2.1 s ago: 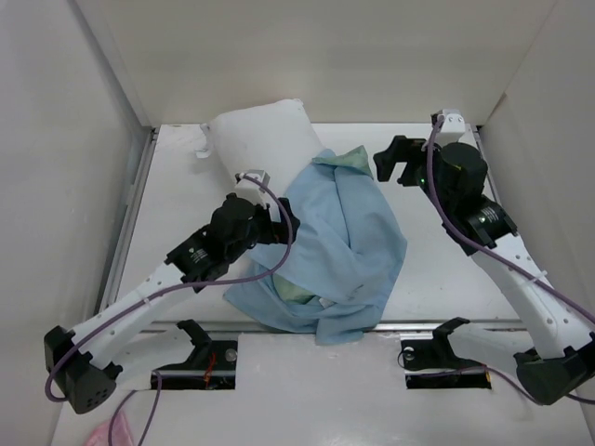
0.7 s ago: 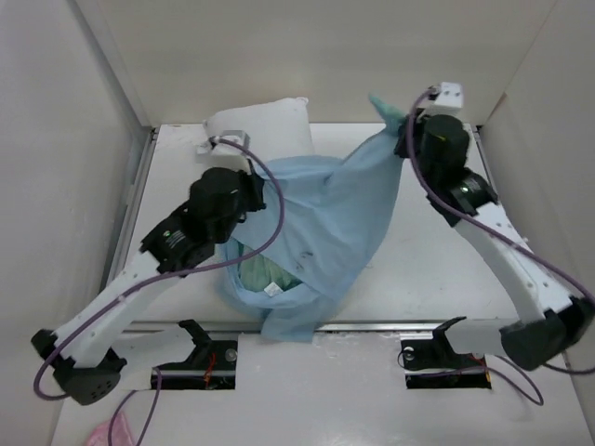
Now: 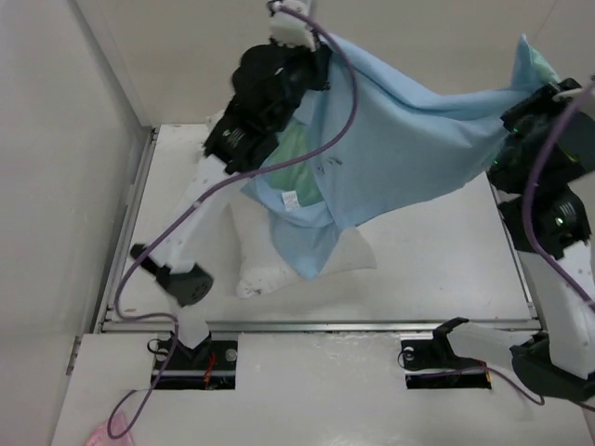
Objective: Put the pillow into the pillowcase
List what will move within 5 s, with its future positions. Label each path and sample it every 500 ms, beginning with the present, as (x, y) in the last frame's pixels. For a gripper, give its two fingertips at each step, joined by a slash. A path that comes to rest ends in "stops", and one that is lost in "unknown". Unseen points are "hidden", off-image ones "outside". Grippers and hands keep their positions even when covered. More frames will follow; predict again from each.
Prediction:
white pillow: (284, 200) (284, 200) (284, 200) (289, 198) (217, 181) (207, 212) (212, 210) (214, 204) (209, 188) (220, 186) (245, 192)
blue and green pillowcase: (381, 149) (402, 201) (411, 202) (413, 202) (394, 206) (392, 207) (392, 207) (392, 206) (396, 203) (401, 203) (408, 205)
robot's left gripper: (325, 44)/(327, 44) (329, 121)/(358, 126) (254, 127)/(292, 127) (308, 187)/(310, 187) (189, 159)/(191, 158) (192, 163)/(229, 156) (249, 203)/(286, 207) (261, 220)/(294, 229) (276, 191)/(279, 192) (263, 167)/(266, 168) (301, 188)/(304, 190)
robot's right gripper: (542, 86)/(542, 86) (506, 164)/(507, 164) (483, 157)/(514, 174) (408, 174)/(440, 182) (367, 187)/(399, 187) (336, 178)/(367, 173) (362, 182)/(393, 181) (366, 190)/(397, 189) (371, 182)/(400, 183) (369, 172)/(379, 172) (383, 153)/(383, 153)

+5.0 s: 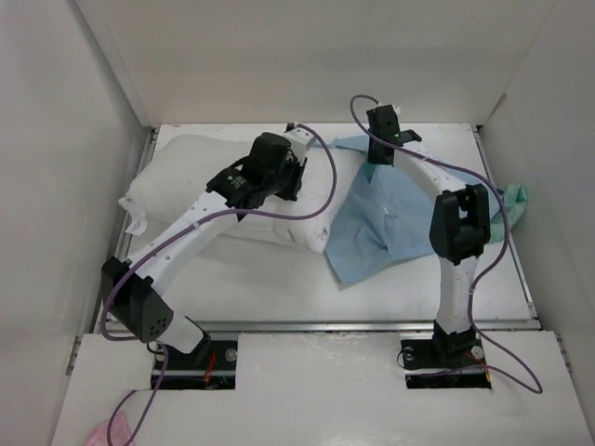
white pillow: (244, 192) (259, 189) (277, 177) (291, 162) (291, 161) (294, 160) (300, 157) (297, 159) (293, 162) stops
blue and green pillowcase: (407, 204) (411, 207) (414, 208) (418, 200) (418, 202) (419, 201) (422, 199) (419, 204) (415, 209) (411, 218) (411, 219)
robot's left gripper: (297, 183)/(300, 185) (322, 178)/(325, 179) (341, 160)/(344, 161) (356, 152)/(359, 152) (355, 153)/(357, 153) (355, 153)/(358, 153) (372, 149)/(375, 148) (366, 152)/(369, 151) (361, 154)/(364, 153) (324, 164)/(359, 160) (309, 129)/(343, 135)
robot's right gripper: (381, 159)/(381, 159) (392, 149)/(392, 149) (386, 156)/(386, 156) (377, 166)/(388, 164) (389, 214)/(418, 215) (399, 199)/(399, 199) (372, 201)/(372, 201) (364, 223)/(364, 223) (356, 219)/(356, 219) (347, 220)/(368, 213) (385, 167)/(416, 170)

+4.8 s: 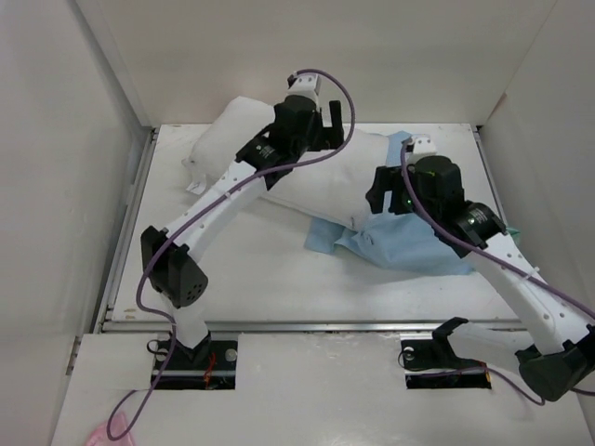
white pillow: (290, 164) (293, 164) (291, 164) (285, 173) (279, 185) (275, 191) (274, 195) (282, 192) (286, 220) stops
blue and green pillowcase: (411, 218) (411, 220) (411, 221) (405, 224) (398, 227) (394, 228) (390, 228) (400, 205) (394, 189) (398, 182) (388, 178)
robot's left gripper: (305, 131)/(342, 132) (334, 162)/(342, 165) (335, 159)/(337, 159) (339, 164)/(340, 165) (319, 175)/(321, 176) (313, 180)/(315, 180) (316, 180)/(318, 181) (323, 175)/(325, 176) (325, 162)/(327, 162) (305, 162)/(334, 180) (336, 203)/(355, 232)
robot's right gripper: (368, 193)/(398, 189) (380, 166)/(406, 170) (392, 168)/(392, 168) (360, 127)/(360, 127) (330, 154)/(331, 154) (355, 151)/(385, 145) (363, 164)/(364, 164) (344, 123)/(344, 123) (311, 148)/(329, 141) (392, 165)/(426, 166) (406, 205)/(438, 215)

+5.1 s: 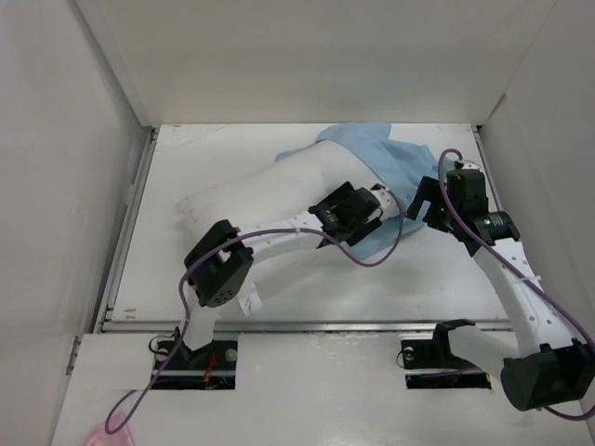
white pillow: (288, 216) (288, 209) (288, 207) (301, 194) (299, 197) (297, 199) (297, 200) (297, 196) (295, 189) (291, 192) (288, 195)
blue and green pillowcase: (386, 177) (381, 165) (383, 164) (397, 167) (397, 169) (394, 169) (394, 168) (396, 176) (399, 190) stops
robot's left gripper: (332, 204)/(350, 227) (337, 195)/(339, 196) (336, 190)/(339, 191) (340, 175)/(343, 176) (340, 177)/(343, 178) (348, 185)/(350, 186) (348, 183)/(350, 184) (346, 177)/(349, 178) (330, 181)/(333, 182) (317, 185)/(341, 195) (296, 156)/(333, 167)
robot's right gripper: (410, 210)/(441, 221) (399, 203)/(426, 210) (400, 183)/(400, 183) (366, 192)/(366, 192) (353, 192)/(353, 192) (398, 185)/(422, 188) (414, 173)/(420, 174) (374, 175)/(374, 175) (337, 193)/(337, 193) (345, 212)/(364, 206) (370, 194)/(402, 188)

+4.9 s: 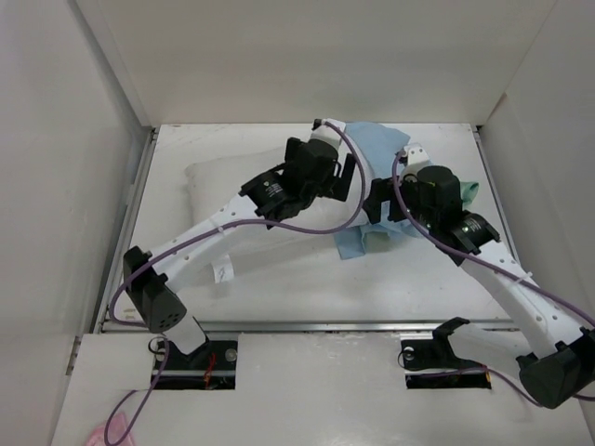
white pillow: (288, 195) (288, 195) (292, 193) (292, 194) (290, 197) (283, 205) (274, 215) (271, 220) (271, 220) (271, 219) (270, 211)
blue and green pillowcase: (400, 188) (400, 188) (398, 190) (397, 193) (397, 194) (390, 191) (378, 188) (371, 181) (367, 174) (366, 172) (366, 166)
robot's left gripper: (305, 168)/(342, 180) (287, 132)/(318, 145) (313, 154)/(328, 166) (322, 159)/(323, 160) (321, 160)/(322, 161) (316, 158)/(317, 159) (308, 148)/(310, 148) (288, 155)/(315, 160) (301, 171)/(331, 191) (292, 216)/(322, 232) (306, 210)/(308, 211)
robot's right gripper: (363, 203)/(392, 194) (391, 136)/(427, 140) (359, 136)/(390, 136) (349, 139)/(377, 136) (364, 140)/(364, 140) (316, 136)/(316, 136) (297, 131)/(297, 131) (305, 146)/(328, 144) (364, 152)/(392, 151) (369, 216)/(396, 217) (371, 231)/(397, 233)

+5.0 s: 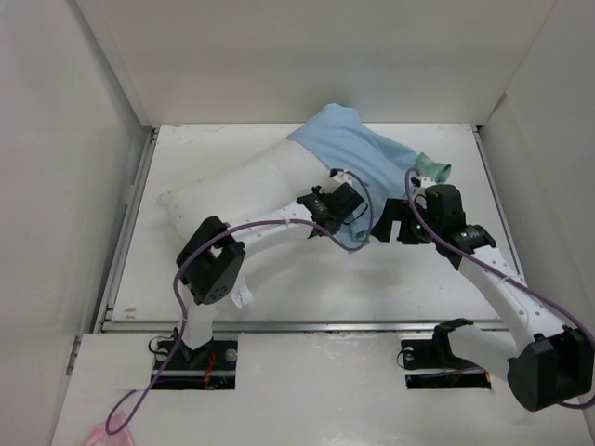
white pillow: (269, 212) (284, 205) (305, 187) (328, 182) (336, 188) (336, 192) (338, 191) (366, 152) (366, 165) (365, 168) (355, 172)
blue and green pillowcase: (365, 166) (372, 165) (397, 193) (421, 229) (429, 240) (421, 241) (419, 247) (424, 254) (422, 259) (421, 261) (417, 269)
robot's left gripper: (305, 212)/(307, 213) (319, 192)/(321, 193) (332, 169)/(335, 170) (339, 172)/(341, 173) (322, 186)/(355, 200) (261, 216)/(295, 217) (261, 232)/(294, 229) (304, 243)/(330, 237) (333, 234)/(349, 228) (328, 231)/(349, 240) (334, 243)/(355, 260)
robot's right gripper: (371, 231)/(398, 232) (363, 202)/(377, 203) (344, 194)/(344, 194) (326, 218)/(335, 215) (350, 223)/(378, 211) (320, 188)/(346, 168) (328, 178)/(328, 178) (377, 131)/(378, 130) (373, 146)/(374, 146) (380, 144)/(381, 144) (380, 145)/(381, 144)

